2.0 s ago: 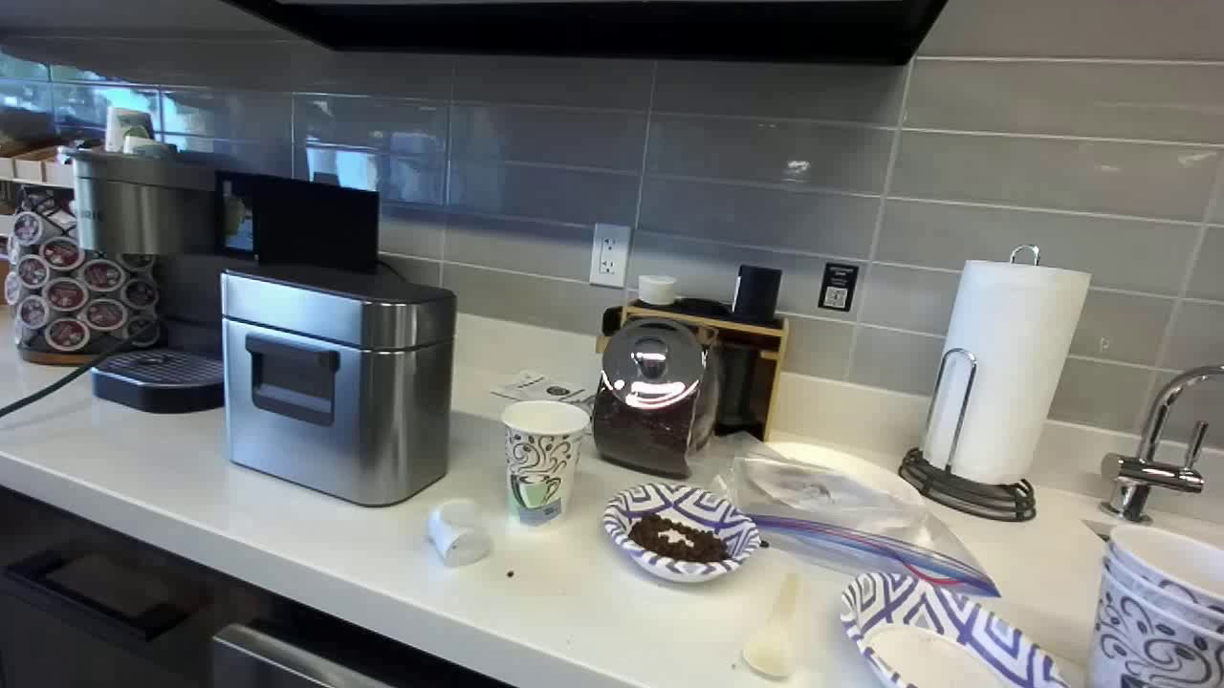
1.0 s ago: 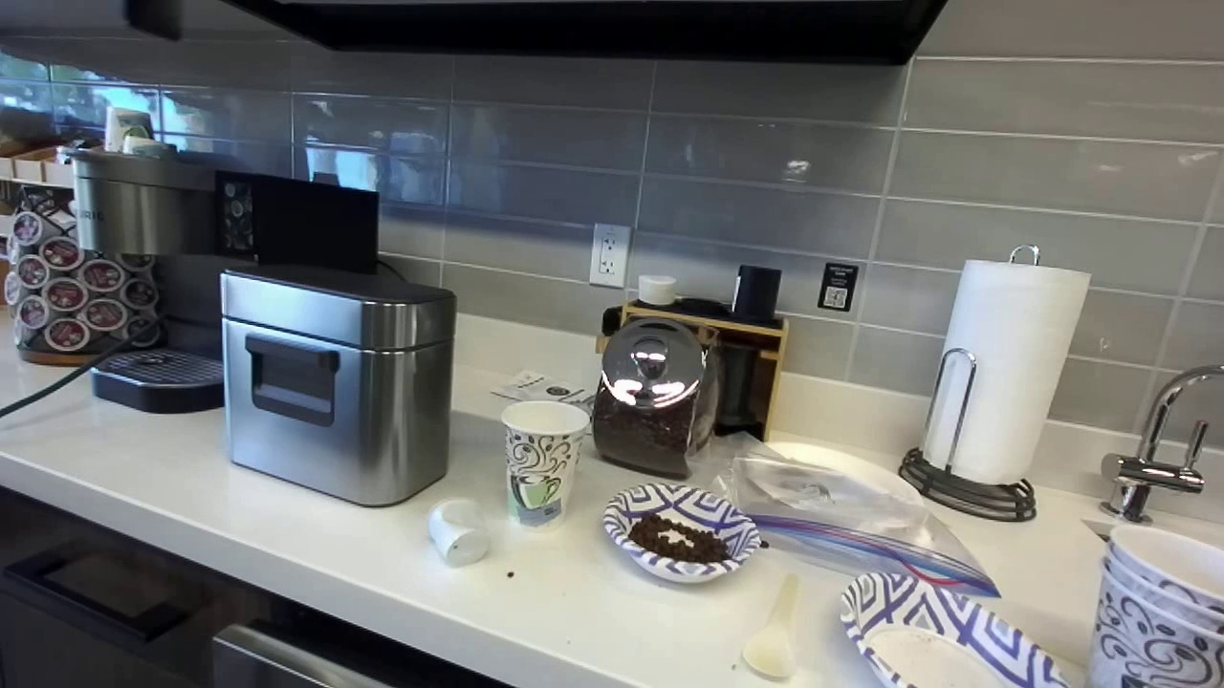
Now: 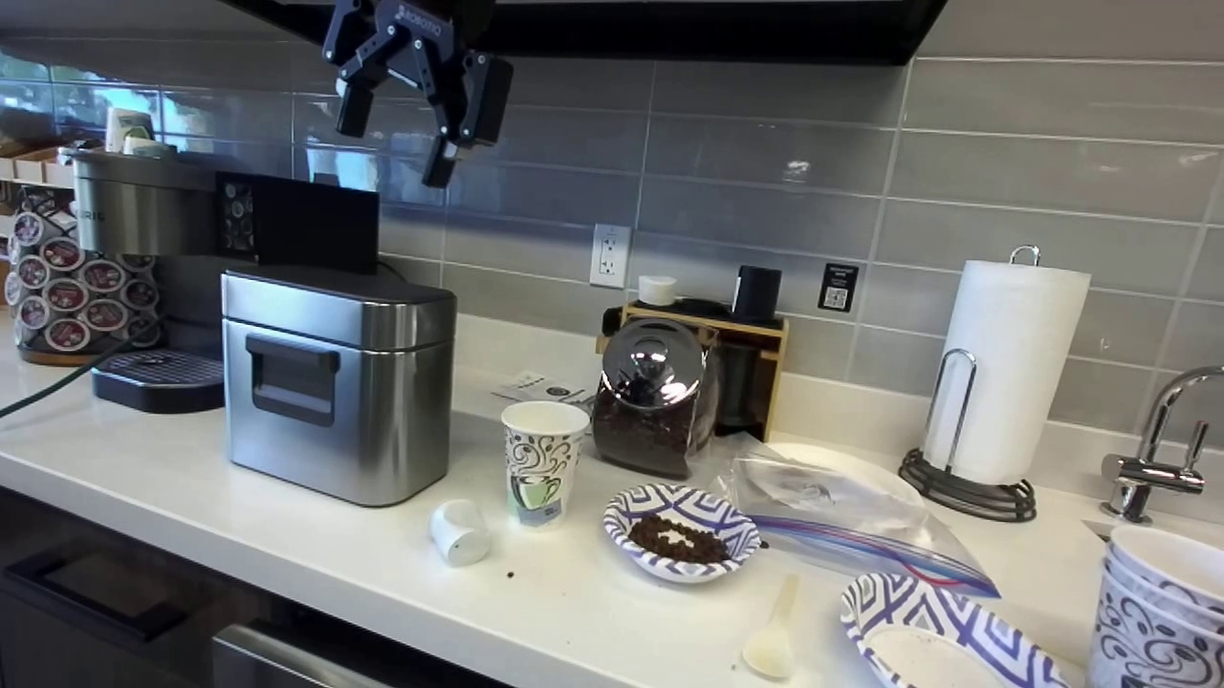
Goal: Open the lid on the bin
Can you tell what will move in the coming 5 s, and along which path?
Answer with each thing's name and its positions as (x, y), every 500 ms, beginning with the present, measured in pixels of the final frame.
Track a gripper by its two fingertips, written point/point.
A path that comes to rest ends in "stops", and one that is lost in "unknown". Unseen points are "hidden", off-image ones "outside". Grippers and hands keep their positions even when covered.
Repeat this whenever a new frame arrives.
gripper: (433, 185)/(353, 138) (427, 194)/(349, 148) (470, 197)/(388, 158) (472, 212)/(403, 167) (439, 237)/(381, 181) (414, 257)/(362, 197) (406, 277)/(354, 219) (406, 282)/(354, 225) (397, 283)/(345, 225) (393, 274)/(343, 214) (392, 245)/(343, 183)

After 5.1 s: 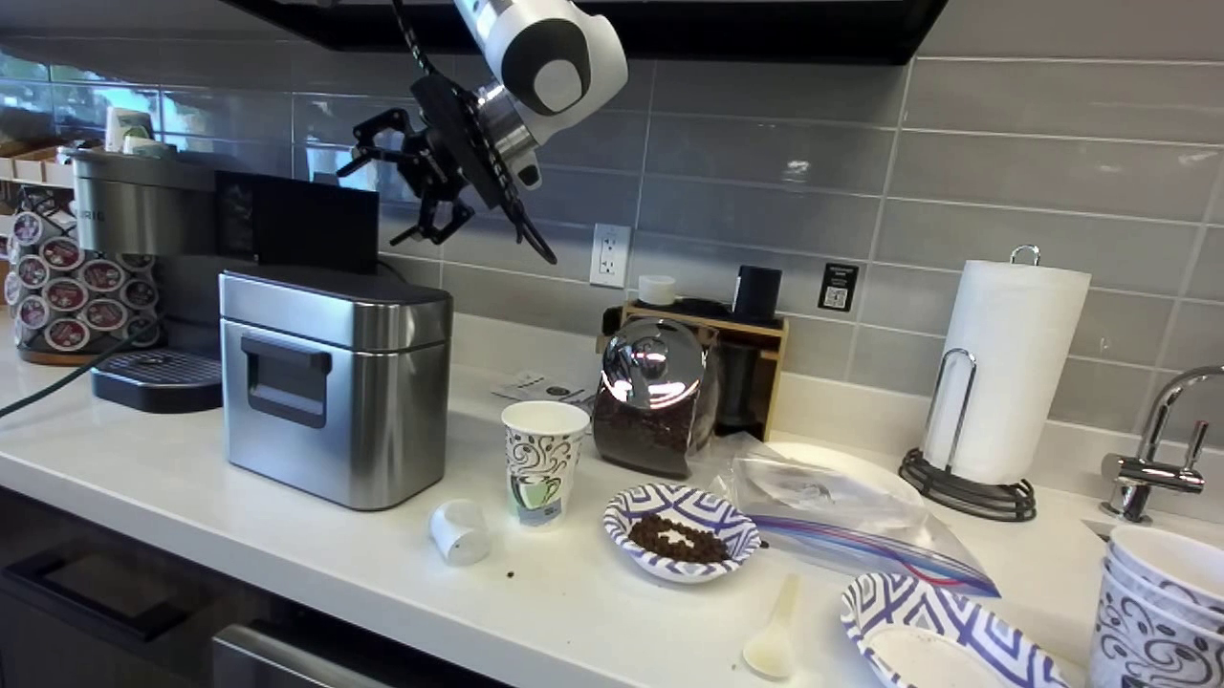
grey bin lid: (335, 285) (335, 285) (335, 285) (335, 285) (334, 285) (329, 285) (329, 281) (329, 274) (326, 260) (320, 251) (316, 245)
gripper: (392, 242)/(343, 180) (400, 258)/(345, 200) (408, 273)/(349, 223) (404, 282)/(346, 231) (392, 284)/(333, 230) (386, 286)/(328, 229) (387, 282)/(332, 222) (379, 264)/(327, 201) (357, 242)/(306, 172) (336, 226)/(286, 150) (326, 208)/(276, 130)

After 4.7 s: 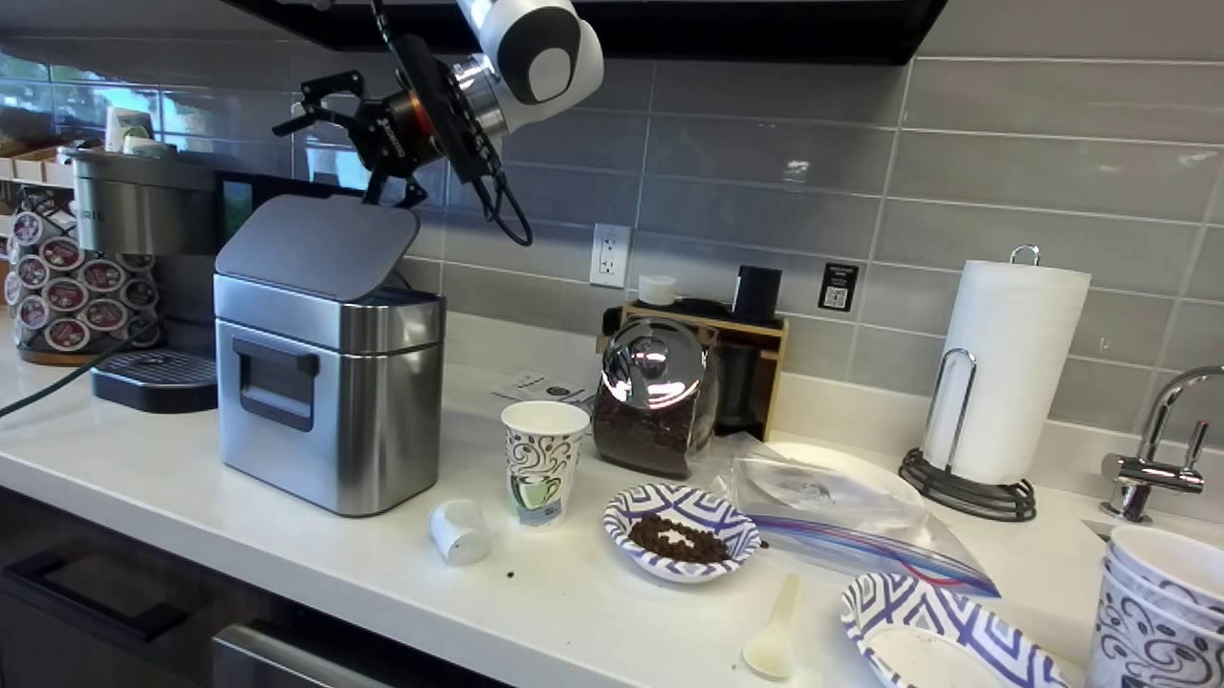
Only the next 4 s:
grey bin lid: (318, 247) (315, 244) (312, 241) (307, 237) (299, 233) (286, 230) (276, 229) (271, 229) (265, 229)
gripper: (328, 215)/(278, 138) (326, 205)/(276, 127) (322, 201)/(272, 124) (317, 189)/(265, 112) (303, 191)/(249, 113) (290, 172)/(234, 90) (270, 168)/(217, 82) (276, 171)/(222, 86) (317, 182)/(240, 115)

